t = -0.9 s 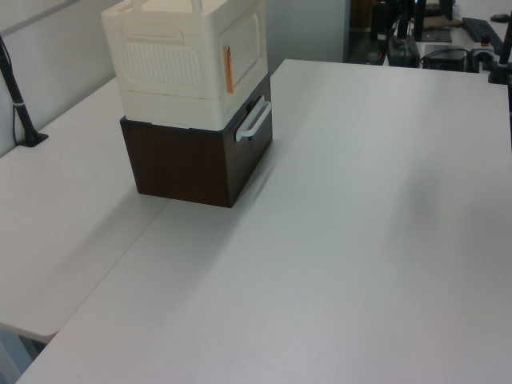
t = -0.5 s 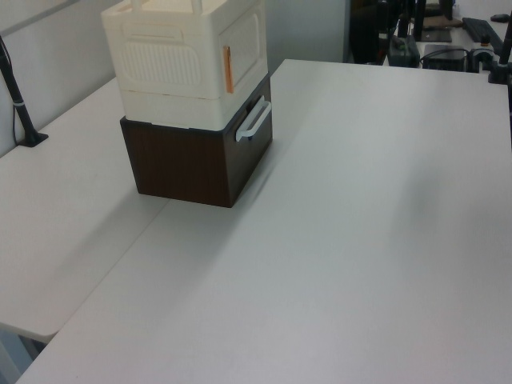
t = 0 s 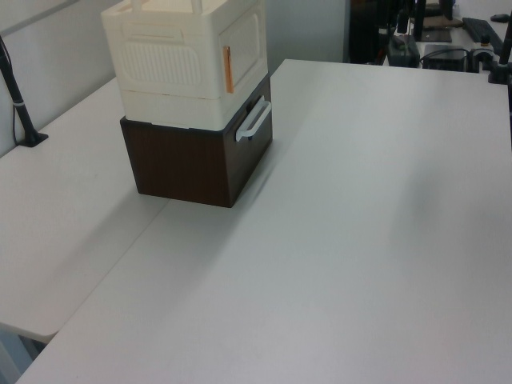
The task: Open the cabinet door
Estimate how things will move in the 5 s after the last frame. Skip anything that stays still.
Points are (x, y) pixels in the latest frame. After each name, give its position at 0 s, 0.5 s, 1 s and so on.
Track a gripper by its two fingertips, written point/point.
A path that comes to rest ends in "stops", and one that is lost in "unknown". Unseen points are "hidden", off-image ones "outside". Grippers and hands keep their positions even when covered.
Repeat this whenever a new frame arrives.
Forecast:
black robot gripper: (382, 35)/(392, 30) (384, 34)/(393, 29) (378, 37)/(387, 31) (355, 53)/(365, 45) (335, 59)/(346, 50) (292, 61)/(305, 49) (245, 68)/(258, 53) (226, 73)/(239, 58) (220, 74)/(234, 60) (221, 72)/(227, 67) (223, 72)/(227, 68)

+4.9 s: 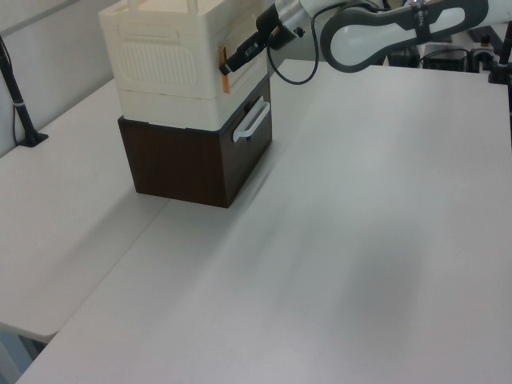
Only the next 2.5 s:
cream cabinet door with orange handle: (240, 50) (240, 50) (251, 50) (269, 49) (299, 43) (314, 34)
black robot gripper: (222, 72)/(226, 68) (223, 73)/(227, 69) (248, 76)/(252, 71) (286, 75)/(289, 70) (342, 59)/(346, 55) (374, 43)/(378, 40)

